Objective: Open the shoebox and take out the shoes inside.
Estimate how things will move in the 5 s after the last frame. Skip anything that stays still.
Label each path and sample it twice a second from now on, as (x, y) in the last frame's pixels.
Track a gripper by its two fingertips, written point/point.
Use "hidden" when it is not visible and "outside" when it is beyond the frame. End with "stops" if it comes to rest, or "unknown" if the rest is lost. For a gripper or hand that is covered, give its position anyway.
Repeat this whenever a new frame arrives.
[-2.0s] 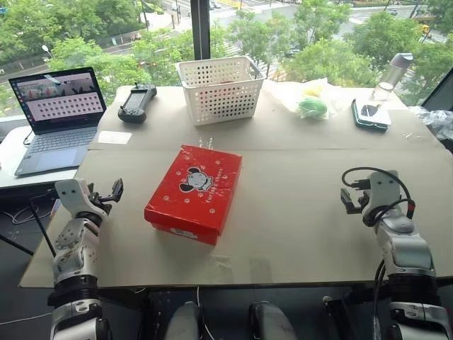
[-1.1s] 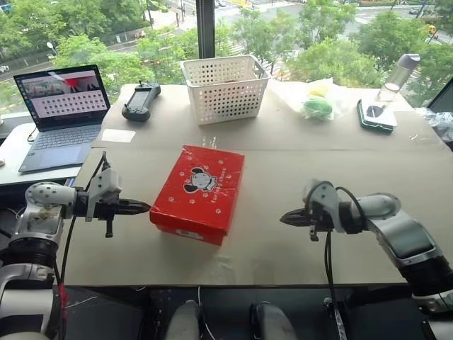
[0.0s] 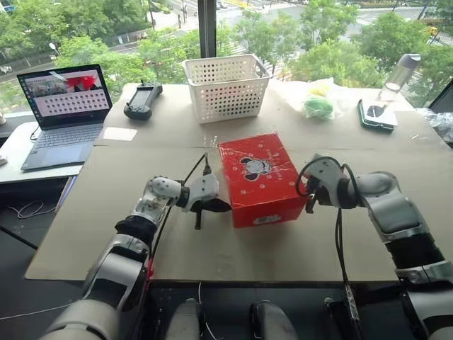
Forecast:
red shoebox: (261, 181) (264, 184) (259, 184) (253, 184) (247, 178) (239, 171) (224, 179) (220, 181) (219, 181) (221, 181) (223, 181)
left gripper: (232, 209)/(230, 206) (231, 209)/(229, 206) (205, 207)/(204, 204) (176, 205)/(174, 203) (172, 213)/(171, 211) (175, 215)/(173, 213) (178, 217)/(177, 215) (171, 194)/(170, 192) (174, 192)/(173, 190) (176, 193)/(175, 191) (178, 194)/(177, 192)
right gripper: (293, 191)/(294, 188) (295, 196)/(297, 193) (289, 197)/(290, 194) (282, 199)/(282, 196) (277, 173)/(277, 170) (251, 140)/(251, 137) (239, 128)/(240, 126) (245, 160)/(247, 146) (250, 176)/(255, 155) (247, 181)/(255, 162) (244, 186)/(255, 170)

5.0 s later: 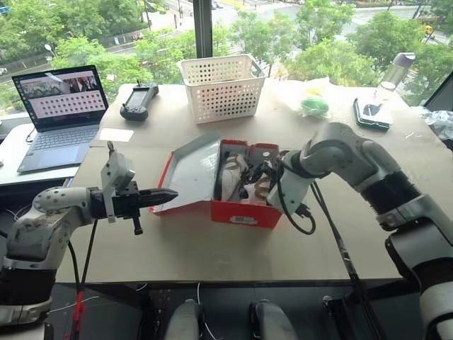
red shoebox: (223, 181) (225, 182) (221, 181) (218, 181) (214, 182) (211, 182) (211, 183) (214, 183) stops
white sneaker with brown stripes: (259, 187) (256, 185) (248, 174) (260, 166) (298, 164) (335, 161) (322, 160) (289, 139) (298, 153) (301, 164) (305, 175)
white sneaker with brown stripes: (233, 177) (234, 178) (231, 177) (228, 177) (224, 178) (219, 179) (220, 179) (223, 180) (227, 178) stops
right gripper: (244, 186)/(255, 170) (240, 188)/(247, 176) (234, 177)/(238, 169) (249, 167)/(253, 161) (289, 164)/(296, 158) (330, 161)/(338, 155) (312, 169)/(325, 151) (290, 155)/(296, 130) (307, 155)/(312, 139) (315, 168)/(319, 149) (310, 175)/(323, 159)

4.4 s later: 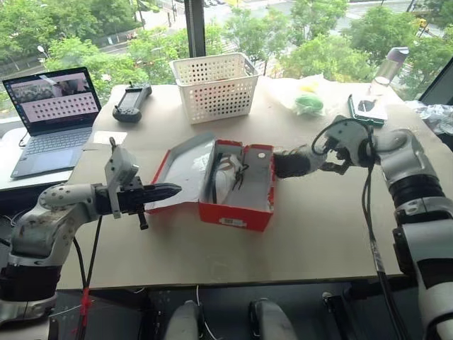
white sneaker with brown stripes: (300, 161) (304, 173) (308, 184) (308, 193) (309, 193) (356, 155) (359, 164) (354, 173) stops
right gripper: (316, 166)/(319, 147) (311, 174)/(322, 157) (306, 181)/(326, 168) (296, 187)/(311, 179) (295, 189)/(303, 184) (344, 154)/(352, 149) (353, 161)/(362, 155) (330, 169)/(345, 161) (286, 164)/(296, 158) (241, 159)/(246, 154) (220, 178)/(228, 159)

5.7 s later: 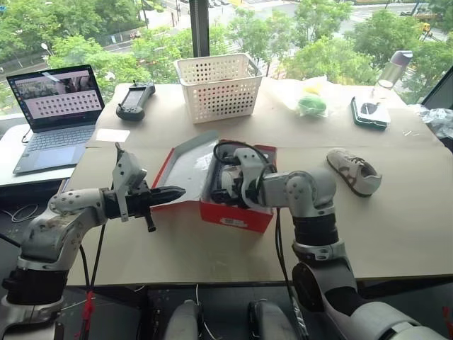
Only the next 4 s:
red shoebox: (217, 182) (222, 175) stops
white sneaker with brown stripes: (232, 180) (237, 168) (244, 151) (306, 130) (336, 149) (330, 172) (329, 177) (329, 181) (330, 181)
left gripper: (186, 192)/(185, 190) (187, 191)/(185, 189) (188, 191)/(186, 189) (190, 190)/(188, 188) (191, 180)/(190, 178) (193, 174)/(191, 172) (195, 175)/(193, 173) (191, 174)/(189, 172) (163, 163)/(160, 161)
right gripper: (212, 195)/(224, 174) (224, 183)/(234, 165) (241, 165)/(248, 152) (302, 142)/(312, 132) (330, 160)/(342, 151) (323, 187)/(335, 175) (318, 200)/(331, 183) (314, 202)/(328, 183) (312, 157)/(336, 151)

